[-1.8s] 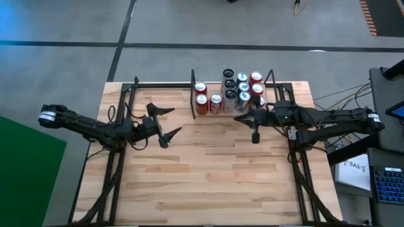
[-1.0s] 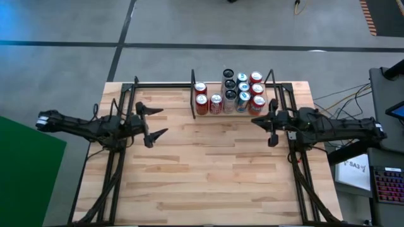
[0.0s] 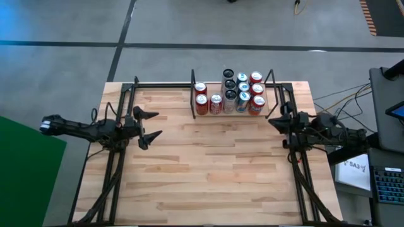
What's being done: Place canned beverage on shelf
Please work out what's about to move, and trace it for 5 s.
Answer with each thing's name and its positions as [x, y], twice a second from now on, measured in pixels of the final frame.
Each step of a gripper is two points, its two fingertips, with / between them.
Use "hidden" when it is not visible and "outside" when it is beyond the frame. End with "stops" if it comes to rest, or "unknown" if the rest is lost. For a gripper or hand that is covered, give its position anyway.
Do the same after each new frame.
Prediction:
robot's left gripper: [159, 114]/[163, 131] [158, 116]/[161, 132] [156, 115]/[159, 131] [160, 111]/[165, 127] [164, 111]/[169, 127] stops
robot's right gripper: [263, 122]/[263, 122] [263, 122]/[263, 122] [263, 122]/[263, 122] [254, 108]/[254, 108] [246, 105]/[246, 105] [245, 104]/[245, 104] [246, 102]/[246, 102] [247, 101]/[247, 101] [246, 101]/[246, 101] [241, 95]/[241, 95] [243, 97]/[243, 97]

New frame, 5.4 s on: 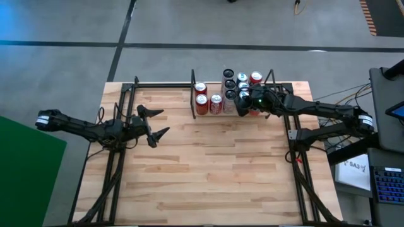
robot's left gripper: [164, 111]/[170, 127] [164, 111]/[170, 127] [164, 111]/[170, 127] [164, 111]/[170, 127] [164, 111]/[170, 127] [164, 112]/[170, 128] [166, 115]/[170, 133] [162, 115]/[165, 132] [161, 117]/[164, 133] [158, 118]/[160, 134] [157, 120]/[160, 136]
robot's right gripper: [242, 97]/[242, 97] [245, 98]/[245, 98] [243, 96]/[243, 96] [241, 99]/[241, 99] [242, 98]/[242, 98] [241, 97]/[241, 97] [240, 116]/[240, 116] [249, 119]/[249, 119] [256, 122]/[256, 122] [256, 128]/[256, 128] [254, 129]/[254, 129]

